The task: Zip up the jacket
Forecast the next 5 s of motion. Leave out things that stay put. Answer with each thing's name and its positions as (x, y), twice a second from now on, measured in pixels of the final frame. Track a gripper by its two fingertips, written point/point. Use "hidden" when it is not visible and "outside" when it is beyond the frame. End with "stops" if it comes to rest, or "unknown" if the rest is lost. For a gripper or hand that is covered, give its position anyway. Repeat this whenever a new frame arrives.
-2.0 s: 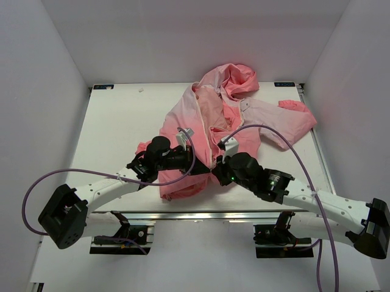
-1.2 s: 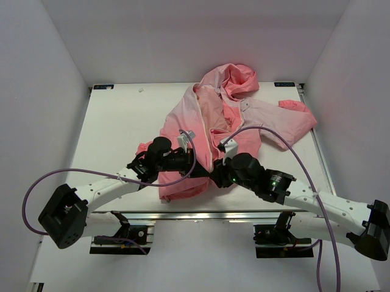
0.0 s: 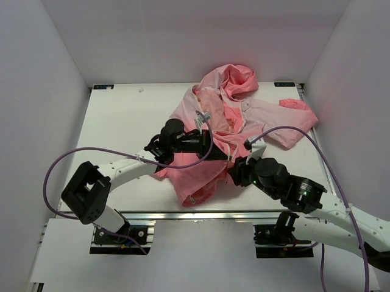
robot's left gripper: (227, 157)/(227, 157) (228, 157)/(228, 157) (228, 156)/(228, 156) (228, 155)/(228, 155) (228, 155)/(228, 155) (228, 156)/(228, 156) (228, 156)/(228, 156) (227, 154)/(227, 154) (226, 157)/(226, 157) (221, 163)/(221, 163) (224, 161)/(224, 161)
robot's right gripper: (227, 169)/(235, 166) (226, 166)/(234, 161) (222, 161)/(229, 158) (227, 158)/(230, 157) (227, 160)/(230, 158) (227, 160)/(231, 158) (227, 160)/(231, 158) (227, 157)/(227, 157) (229, 160)/(229, 160) (227, 165)/(232, 163) (226, 160)/(230, 158)

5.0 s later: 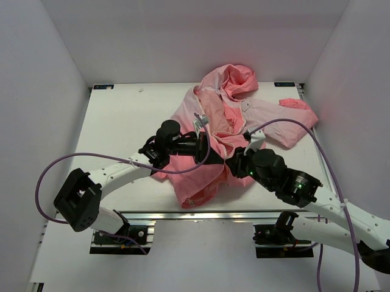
robot's left gripper: (224, 161)/(224, 161) (225, 161)/(225, 161) (225, 161)/(225, 161) (226, 161)/(226, 161) (225, 162)/(225, 162) (225, 163)/(225, 163) (225, 163)/(225, 163) (225, 163)/(225, 163) (229, 152)/(229, 152) (216, 169)/(216, 169) (214, 175)/(214, 175)
robot's right gripper: (226, 160)/(230, 159) (225, 160)/(232, 158) (223, 165)/(231, 162) (224, 165)/(229, 163) (230, 165)/(234, 163) (224, 171)/(230, 167) (225, 166)/(231, 163) (232, 161)/(235, 160) (245, 154)/(245, 154) (234, 156)/(237, 155) (217, 179)/(221, 173)

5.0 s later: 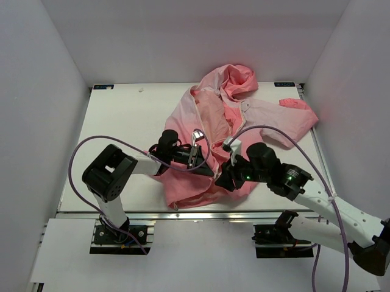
robot's left gripper: (214, 175)/(214, 175) (214, 176)/(214, 176) (215, 175)/(215, 175) (216, 176)/(216, 176) (216, 176)/(216, 176) (216, 177)/(216, 177) (216, 178)/(216, 178) (217, 177)/(217, 177) (218, 178)/(218, 178) (213, 181)/(213, 181) (204, 189)/(204, 189)
robot's right gripper: (215, 182)/(220, 176) (218, 190)/(225, 183) (218, 184)/(226, 177) (216, 179)/(220, 176) (217, 179)/(221, 176) (217, 179)/(220, 177) (218, 179)/(219, 178) (219, 181)/(221, 179) (222, 179)/(222, 179) (223, 173)/(223, 173) (221, 167)/(221, 167)

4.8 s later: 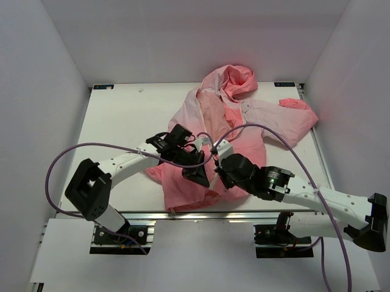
pink hooded jacket: (225, 137) (225, 145) (227, 149) (225, 154) stops
robot's left gripper: (208, 186)/(208, 186) (194, 198)/(194, 198) (185, 203)/(185, 203) (177, 211)/(177, 211) (173, 213)/(173, 213) (167, 197)/(185, 196) (189, 146)/(206, 147) (211, 121)/(226, 123) (218, 123)/(228, 125) (225, 125)/(226, 125) (225, 127)/(225, 127)
robot's right gripper: (220, 172)/(220, 172) (223, 149)/(223, 149) (236, 110)/(236, 110) (260, 71)/(260, 71) (253, 76)/(253, 76) (243, 94)/(248, 93) (225, 134)/(227, 133) (240, 125)/(243, 125) (240, 115)/(246, 115) (229, 108)/(235, 108) (229, 109)/(235, 109)

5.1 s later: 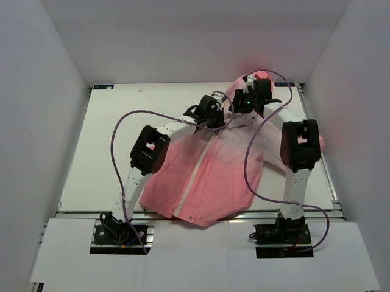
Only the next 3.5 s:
pink hooded jacket: (223, 156) (223, 156) (223, 156) (223, 156) (218, 162) (213, 169) (216, 165) (224, 155)
robot's left gripper: (224, 127)/(225, 127) (224, 127)/(224, 127) (224, 128)/(224, 128) (224, 128)/(224, 128) (223, 132)/(223, 132) (221, 127)/(221, 127) (210, 130)/(222, 132) (190, 121)/(205, 120)
robot's right gripper: (229, 109)/(235, 109) (229, 113)/(235, 113) (231, 116)/(234, 116) (232, 117)/(233, 117) (233, 118)/(233, 118) (240, 103)/(240, 103) (238, 92)/(238, 92) (247, 76)/(264, 76)

